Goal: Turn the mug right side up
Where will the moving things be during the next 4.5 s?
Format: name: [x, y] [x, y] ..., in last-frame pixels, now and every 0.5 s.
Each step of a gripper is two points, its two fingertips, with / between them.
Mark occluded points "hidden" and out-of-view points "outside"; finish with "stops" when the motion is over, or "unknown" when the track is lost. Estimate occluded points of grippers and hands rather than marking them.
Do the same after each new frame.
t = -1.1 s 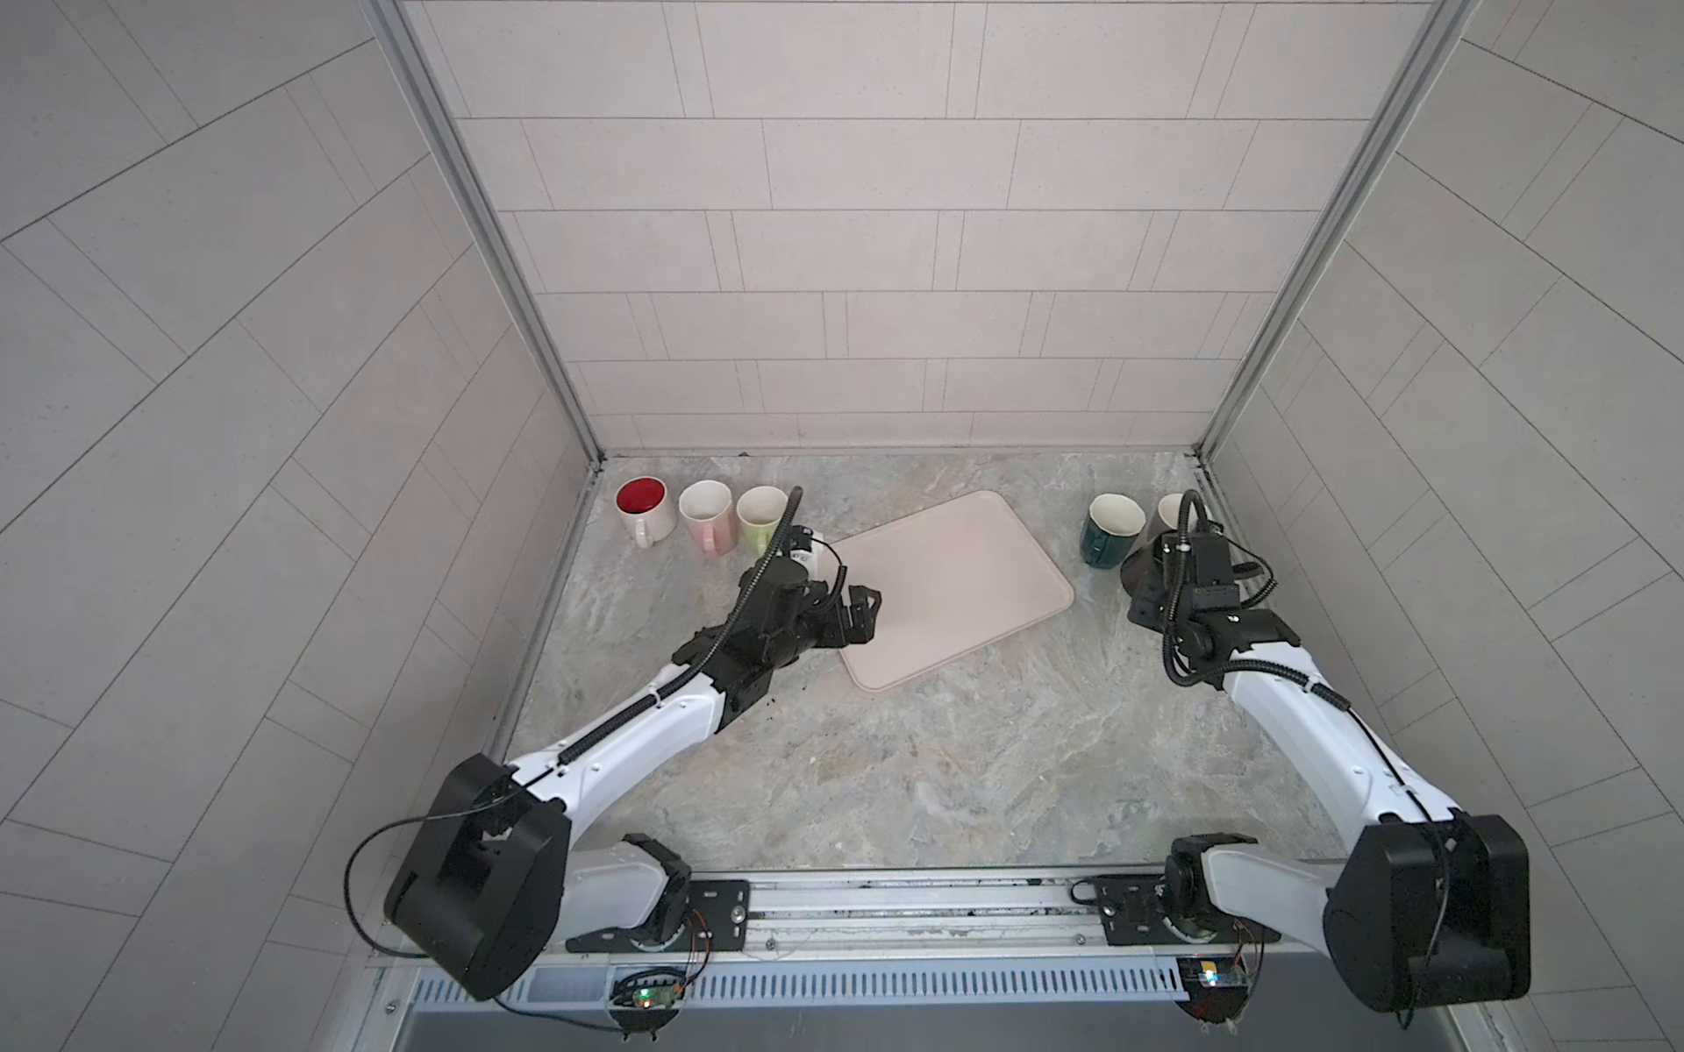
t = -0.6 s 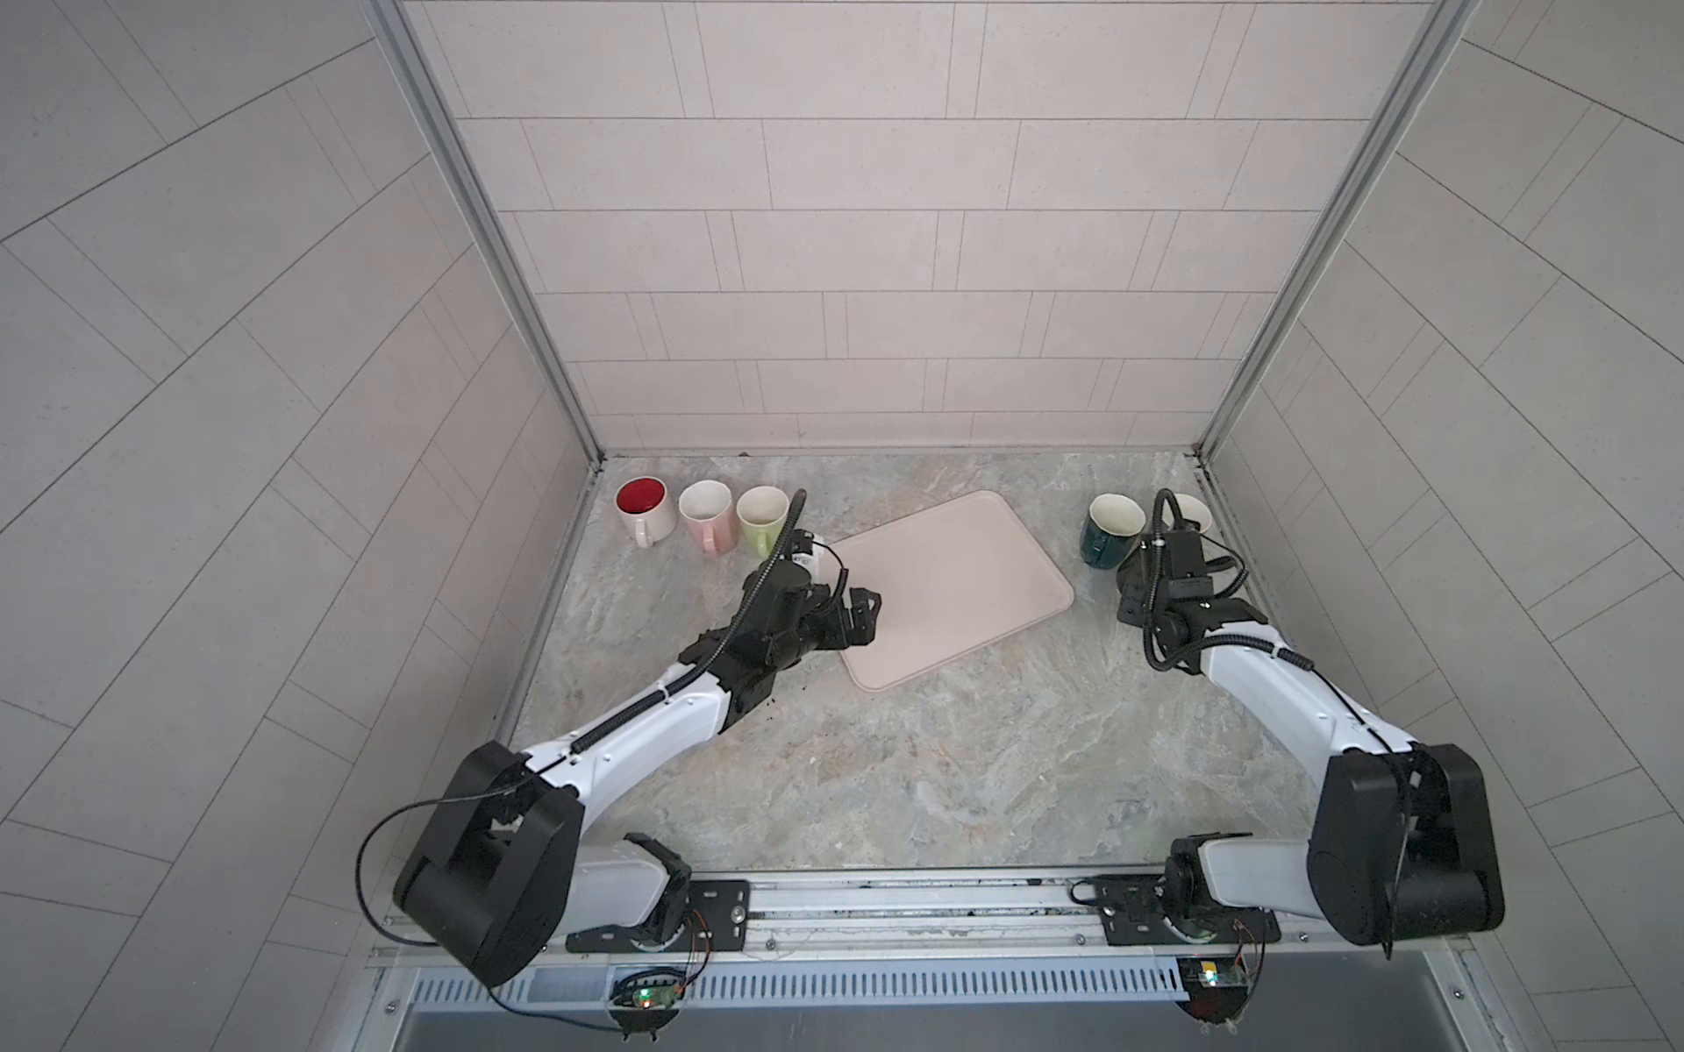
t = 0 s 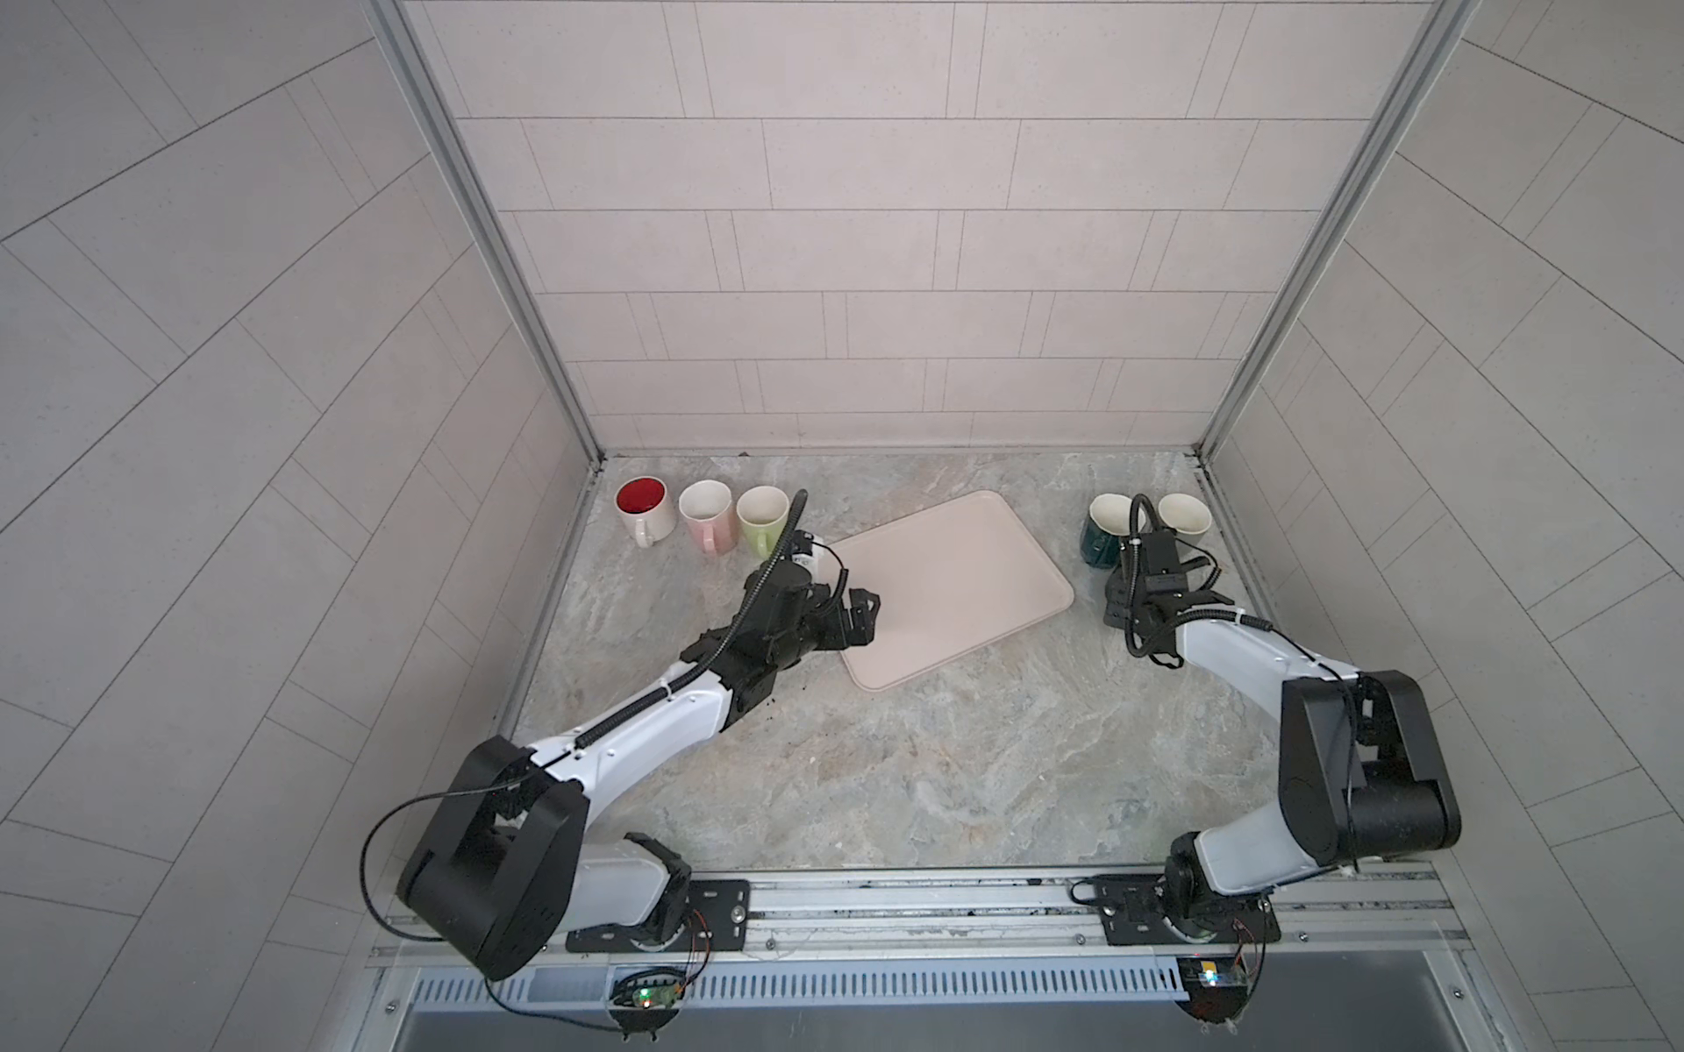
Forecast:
left gripper: [792, 555]/[818, 560] [792, 555]/[818, 561] [790, 557]/[816, 562] [780, 554]/[806, 560] [718, 541]/[746, 545] [667, 532]/[695, 535] [640, 541]/[667, 542] [631, 545]/[657, 545] [640, 561]/[664, 561] [644, 567]/[667, 567]

